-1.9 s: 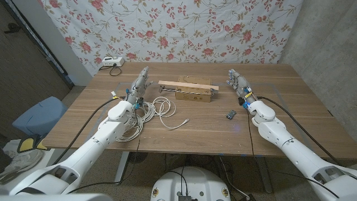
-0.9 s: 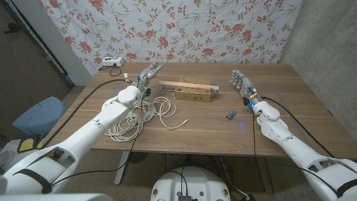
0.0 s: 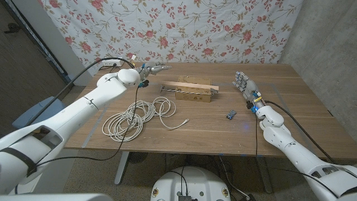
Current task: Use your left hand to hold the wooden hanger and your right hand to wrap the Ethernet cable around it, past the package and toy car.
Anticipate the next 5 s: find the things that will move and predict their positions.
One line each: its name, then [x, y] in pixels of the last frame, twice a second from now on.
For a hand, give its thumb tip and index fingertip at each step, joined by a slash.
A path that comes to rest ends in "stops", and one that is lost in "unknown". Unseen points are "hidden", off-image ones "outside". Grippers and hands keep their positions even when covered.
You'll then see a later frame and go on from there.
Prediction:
left robot hand: [157, 74]/[171, 67] [155, 73]/[170, 71] [153, 72]/[170, 74] [152, 72]/[168, 76] [154, 74]/[167, 79] [158, 77]/[170, 83] [161, 80]/[172, 87] [163, 82]/[173, 89] [165, 83]/[173, 91] [167, 85]/[173, 91] [169, 85]/[172, 91]

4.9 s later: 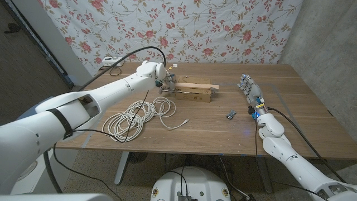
wooden clip hanger: [189, 87] [189, 83] [188, 80] [185, 75] [184, 71] [185, 68] [186, 66] stops
left robot hand: [168, 85]/[172, 92] [170, 85]/[173, 87] [171, 83]/[173, 81] [170, 78]/[171, 76] [169, 76]/[170, 71] [169, 73]/[170, 68] [170, 72]/[170, 65] stops
right robot hand: [238, 85]/[243, 74] [238, 85]/[243, 75] [238, 87]/[242, 76] [234, 90]/[236, 79] [227, 92]/[225, 83] [218, 93]/[215, 87] [211, 97]/[207, 93] [204, 101]/[200, 98] [198, 104]/[194, 103] [192, 107]/[188, 107] [185, 110]/[180, 111]

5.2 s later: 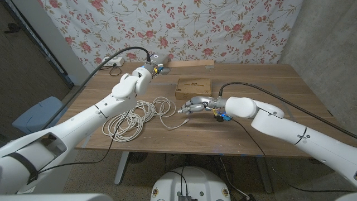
right robot hand: [183, 111]/[178, 112] [177, 111]/[172, 112] [170, 109]/[166, 111] [164, 107]/[160, 108] [159, 106]/[156, 108] [157, 106]/[156, 109] [158, 105]/[158, 109] [163, 104]/[162, 108] [169, 98]/[168, 100] [181, 88]/[181, 88] [194, 78]/[195, 77]

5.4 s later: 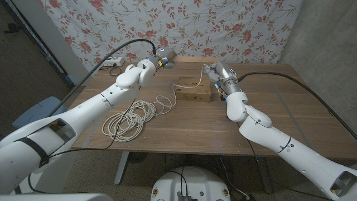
wooden clip hanger: [190, 60] [194, 61] [198, 61] [200, 61] [203, 62] [205, 63] [205, 61] [204, 59] [203, 56] [202, 53] [200, 49]
left robot hand: [174, 64]/[174, 59] [178, 65]/[177, 59] [181, 66]/[180, 59] [184, 66]/[182, 59] [186, 67]/[184, 60] [188, 68]/[186, 60] [188, 67]/[186, 59] [187, 65]/[185, 57] [187, 63]/[185, 55] [185, 61]/[183, 52] [183, 59]/[181, 49]
right robot hand: [205, 69]/[206, 66] [217, 61]/[218, 58] [223, 53]/[224, 50] [221, 45]/[223, 42] [219, 39]/[221, 35] [217, 35]/[220, 32] [222, 38]/[225, 35] [232, 46]/[234, 42] [242, 54]/[244, 50] [243, 62]/[245, 58] [240, 70]/[241, 67]

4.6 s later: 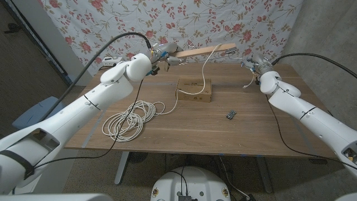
left robot hand: [184, 60]/[182, 51] [182, 58]/[181, 48] [182, 56]/[180, 46] [183, 56]/[181, 45] [184, 56]/[182, 45] [184, 57]/[184, 46] [185, 57]/[185, 47] [186, 58]/[186, 49] [187, 58]/[187, 50] [188, 59]/[188, 50] [189, 58]/[190, 49]
right robot hand: [243, 64]/[244, 61] [238, 72]/[240, 70] [235, 77]/[236, 75] [233, 83]/[234, 81] [236, 92]/[237, 89] [242, 99]/[244, 96] [246, 95]/[248, 92] [245, 83]/[247, 80] [243, 71]/[245, 67] [235, 59]/[238, 56] [228, 48]/[231, 46]

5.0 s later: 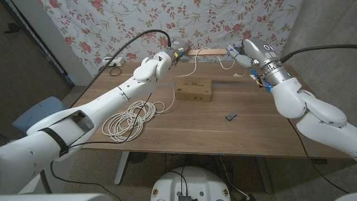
wooden clip hanger: [205, 53] [208, 54] [208, 56] [208, 58] [204, 58] [199, 58] [200, 57] [202, 55] [204, 53] [203, 48] [201, 43]
left robot hand: [189, 58]/[190, 49] [191, 59]/[192, 50] [191, 61]/[192, 51] [191, 62]/[192, 53] [188, 62]/[189, 54] [186, 63]/[186, 54] [187, 62]/[187, 53] [190, 61]/[190, 51] [191, 60]/[191, 50] [190, 57]/[189, 47] [188, 53]/[186, 42]
right robot hand: [228, 49]/[231, 46] [219, 40]/[222, 37] [208, 32]/[212, 28] [203, 24]/[207, 20] [205, 18]/[208, 14] [208, 17]/[211, 13] [208, 19]/[211, 15] [208, 21]/[210, 18] [215, 25]/[217, 21] [223, 31]/[225, 27] [232, 38]/[234, 34]

